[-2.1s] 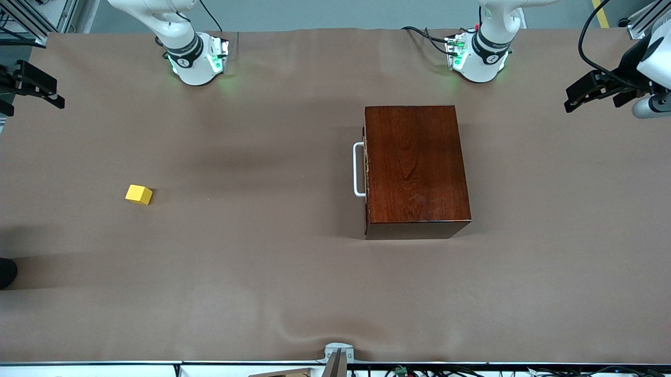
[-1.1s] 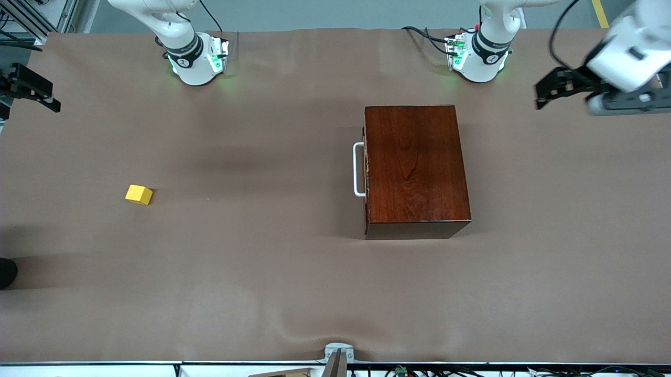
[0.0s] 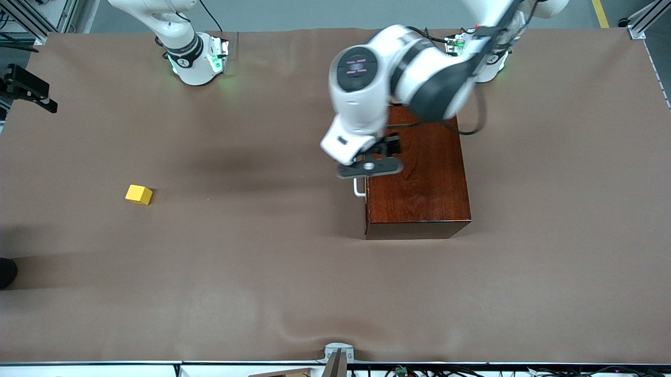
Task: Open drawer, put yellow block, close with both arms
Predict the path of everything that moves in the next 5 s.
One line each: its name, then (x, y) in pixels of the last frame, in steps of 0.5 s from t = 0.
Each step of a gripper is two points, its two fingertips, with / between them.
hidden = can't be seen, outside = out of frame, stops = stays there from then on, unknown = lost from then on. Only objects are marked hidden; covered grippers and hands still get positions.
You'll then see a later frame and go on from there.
wooden drawer with white handle: (404, 171) (404, 171) (404, 171) (403, 171) (396, 171) (387, 171) (377, 171) (369, 172) (362, 172) stops
robot's left gripper: (350, 162)/(386, 158) (326, 167)/(357, 162) (329, 172)/(358, 168) (328, 173)/(356, 169) (319, 176)/(347, 172) (309, 178)/(337, 173) (303, 178)/(332, 174) (293, 177)/(322, 174) (281, 177)/(310, 175) (280, 174)/(310, 172) (319, 149)/(355, 139)
robot's right gripper: (7, 115)/(54, 109) (7, 115)/(55, 109) (7, 115)/(55, 109) (7, 115)/(54, 109) (6, 115)/(54, 109) (6, 115)/(54, 109) (9, 118)/(56, 112) (14, 127)/(60, 122) (21, 161)/(64, 158) (46, 189)/(83, 187) (67, 194)/(101, 193)

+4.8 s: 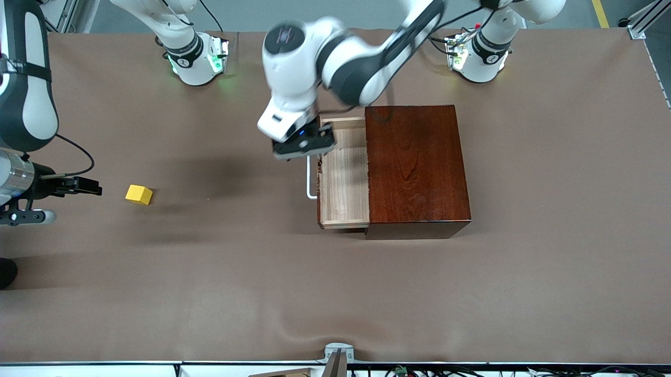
yellow block: (138, 195) (138, 195) (138, 195) (139, 195) (140, 195) (141, 195) (141, 195) (155, 186) (191, 174) (246, 159) (294, 152)
robot's left gripper: (288, 159)/(322, 154) (403, 155)/(445, 142) (517, 169)/(563, 160) (570, 139)/(616, 134) (571, 122)/(619, 119) (567, 119)/(614, 116) (568, 115)/(615, 113) stops
robot's right gripper: (63, 193)/(98, 191) (78, 203)/(109, 202) (101, 199)/(129, 199) (111, 199)/(138, 199) (119, 197)/(144, 198) (127, 194)/(147, 196) (131, 194)/(145, 196) (141, 186)/(155, 191) (177, 171)/(190, 182) (240, 157)/(250, 173) (289, 143)/(294, 162)

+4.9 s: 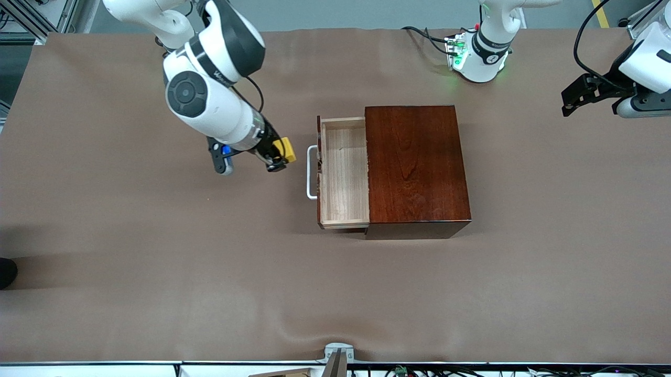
yellow block: (284, 151) (327, 156) (337, 158) (343, 161) stops
robot's left gripper: (566, 113)/(613, 111) (566, 113)/(613, 111) (568, 113)/(615, 110) (568, 113)/(615, 110) (568, 113)/(615, 110) (565, 112)/(612, 110) (566, 112)/(612, 110) (560, 111)/(606, 110) (549, 108)/(595, 108) (556, 109)/(602, 108) (561, 109)/(607, 107)
robot's right gripper: (279, 144)/(285, 162) (325, 149)/(327, 168) (334, 152)/(337, 170) (342, 155)/(344, 172) (342, 155)/(345, 172) (339, 152)/(342, 175) (326, 149)/(329, 181) (288, 157)/(294, 192) (233, 165)/(243, 200) (189, 164)/(207, 196) (130, 164)/(159, 187)

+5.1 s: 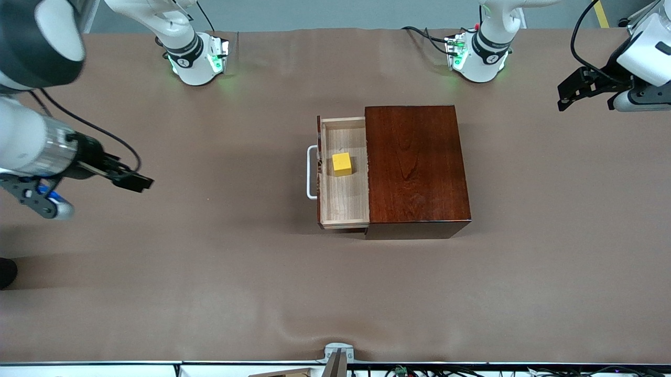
robot's left gripper: (561, 108)/(608, 106) (563, 102)/(610, 101) (572, 98)/(619, 95) (571, 97)/(618, 94) (573, 96)/(620, 93) (574, 95)/(622, 93) (554, 97)/(600, 99) (399, 125)/(438, 122) (300, 163)/(330, 150) (276, 178)/(299, 162) (278, 185)/(298, 167)
robot's right gripper: (119, 162)/(150, 183) (57, 152)/(95, 162) (20, 133)/(66, 133) (19, 123)/(66, 120) (30, 116)/(76, 113) (31, 112)/(76, 109) (23, 111)/(69, 108) stops

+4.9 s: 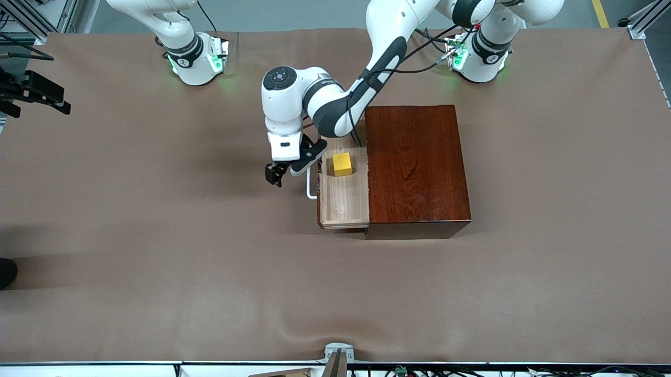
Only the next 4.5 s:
yellow block: (342, 164) (344, 164) (356, 163) hidden hidden hidden hidden hidden hidden hidden
wooden drawer with white handle: (358, 172) (359, 172) (372, 172) (389, 171) (398, 171) (404, 171) stops
robot's left gripper: (278, 185)/(298, 167) (285, 188)/(304, 168) (300, 190)/(317, 168) (319, 191)/(333, 167) (333, 193)/(346, 167) (338, 194)/(350, 167) (336, 186)/(355, 157) (450, 192)/(481, 167) (537, 165)/(578, 151) (559, 112)/(603, 109)

